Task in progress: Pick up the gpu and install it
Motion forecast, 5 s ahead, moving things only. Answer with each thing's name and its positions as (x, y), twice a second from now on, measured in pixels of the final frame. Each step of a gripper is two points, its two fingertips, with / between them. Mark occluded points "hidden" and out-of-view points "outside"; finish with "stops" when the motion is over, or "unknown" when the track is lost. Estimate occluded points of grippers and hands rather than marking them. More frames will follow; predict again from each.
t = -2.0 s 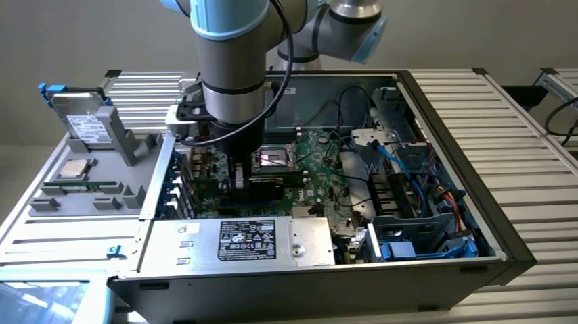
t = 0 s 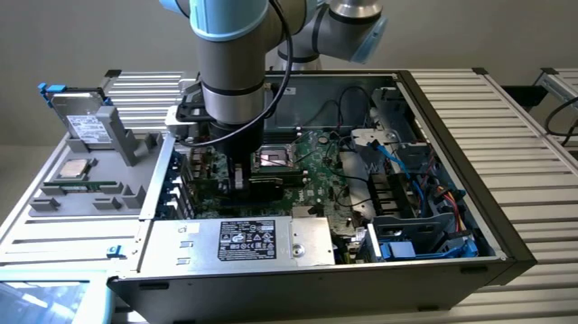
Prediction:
gripper: (243, 192)/(243, 201) (243, 192)/(243, 201) (243, 192)/(243, 201) (243, 192)/(243, 201) (243, 192)/(243, 201) (243, 191)/(243, 203) (243, 185)/(243, 200) (241, 176)/(241, 191) (240, 167)/(240, 183) stops

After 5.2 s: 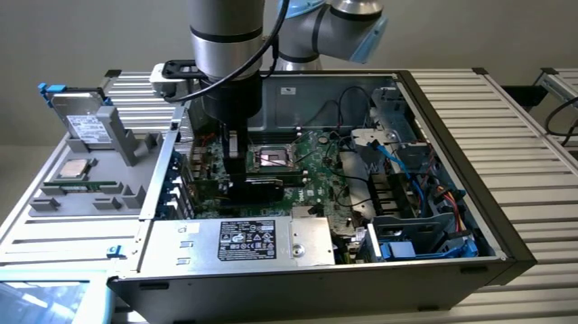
gripper: (240, 165)/(240, 180) (240, 165)/(240, 180) (240, 169)/(240, 176) (238, 174)/(238, 175) (232, 175)/(232, 176) (231, 176)/(231, 177) (230, 177)/(230, 178) stops

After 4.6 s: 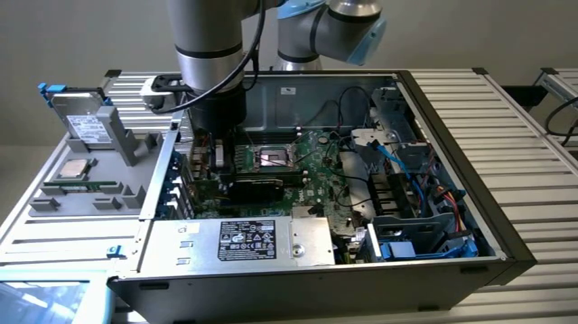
gripper: (230, 180)/(230, 181) (230, 181)/(230, 182) (230, 177)/(230, 178) (236, 172)/(236, 173) (244, 172)/(244, 173) (246, 176)/(246, 177) (246, 179)/(246, 180) (246, 180)/(246, 181) (245, 173)/(245, 174) (244, 165)/(244, 165) (244, 165)/(244, 165)

